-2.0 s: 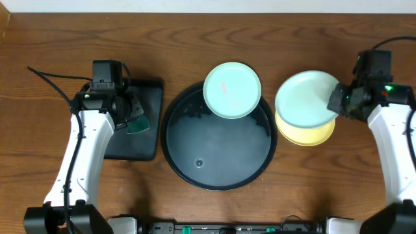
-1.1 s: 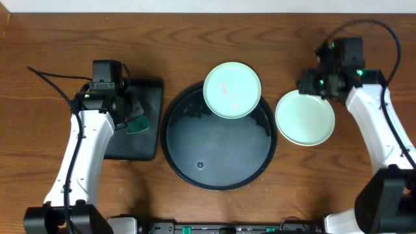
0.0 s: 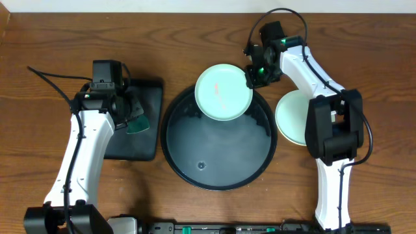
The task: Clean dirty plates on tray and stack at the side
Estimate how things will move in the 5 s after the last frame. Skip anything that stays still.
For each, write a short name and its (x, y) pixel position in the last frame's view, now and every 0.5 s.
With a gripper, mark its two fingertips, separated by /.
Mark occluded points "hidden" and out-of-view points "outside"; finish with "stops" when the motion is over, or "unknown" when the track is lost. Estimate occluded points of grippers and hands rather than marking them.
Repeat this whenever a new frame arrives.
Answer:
mint green plate: (224, 92) (213, 115) (205, 130) (205, 132) (205, 133) (205, 132) (202, 129) (201, 130) (201, 131) (200, 127) (199, 127)
green and yellow sponge: (136, 122) (138, 119) (156, 115) (186, 122) (201, 134) (206, 138) (196, 134) (202, 139) (196, 143) (193, 135) (194, 135)
robot's left gripper: (130, 110)/(132, 109) (130, 110)/(132, 109) (148, 98)/(150, 98) (187, 114)/(189, 114) (202, 129)/(204, 129) (204, 130)/(205, 130) (189, 129)/(191, 129) (201, 128)/(202, 128) (196, 137)/(198, 137) (190, 124)/(192, 124) (207, 135)/(208, 135)
robot's right gripper: (249, 85)/(249, 85) (234, 103)/(234, 103) (226, 120)/(230, 119) stops

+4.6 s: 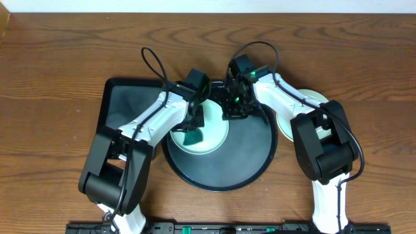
mint green plate: (200, 127) (199, 127) (199, 126) (199, 126) (206, 121) (219, 114) (232, 108) (235, 98) (237, 94) (228, 112) (278, 96)
green and yellow sponge: (192, 133) (194, 135) (197, 136) (198, 136) (188, 128) (171, 119) (154, 110) stops
robot's left gripper: (188, 126)/(190, 126) (204, 131)/(205, 131) (185, 127)/(186, 127) (196, 127)/(198, 127) (186, 110)/(188, 110) (154, 100)/(156, 100) (149, 99)/(150, 98) stops
robot's right gripper: (224, 119)/(228, 119) (223, 118)/(227, 118) (224, 119)/(228, 119) (224, 119)/(227, 119) (225, 120)/(225, 120) (244, 118)/(244, 118) (256, 95)/(256, 95) (255, 89)/(255, 89) (253, 87)/(253, 87) (255, 100)/(255, 100) (311, 96)/(311, 96)

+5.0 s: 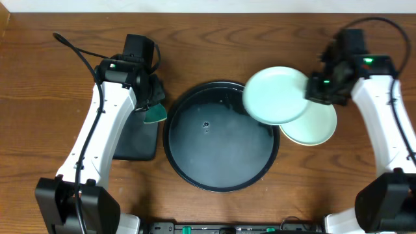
mint green plate: (278, 96) (296, 109) (307, 116) stops
green and yellow sponge: (154, 110) (154, 110) (144, 109) (132, 115) (130, 121) stops
robot's left gripper: (149, 99)/(150, 99) (149, 99)/(150, 99) (145, 99)/(147, 98) (122, 98)/(124, 98) (124, 115)/(138, 114) (107, 96)/(130, 94) (98, 90)/(125, 87) stops
robot's right gripper: (311, 96)/(311, 96) (341, 120)/(341, 120) (323, 116)/(339, 124) (299, 92)/(328, 101) (294, 94)/(323, 101) (295, 94)/(321, 100) (305, 74)/(338, 78) (321, 80)/(359, 83) (317, 89)/(357, 86) (298, 132)/(333, 127) (296, 137)/(330, 131)

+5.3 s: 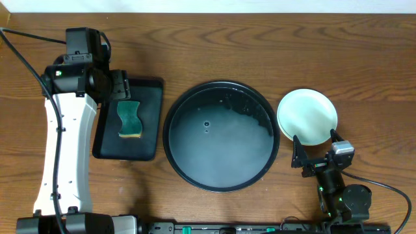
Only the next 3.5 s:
robot's left gripper: (98, 90)/(125, 87) (98, 90)/(125, 87) (80, 81)/(111, 76) (91, 123)/(120, 119) (99, 131)/(127, 127) (106, 135)/(132, 132) stops

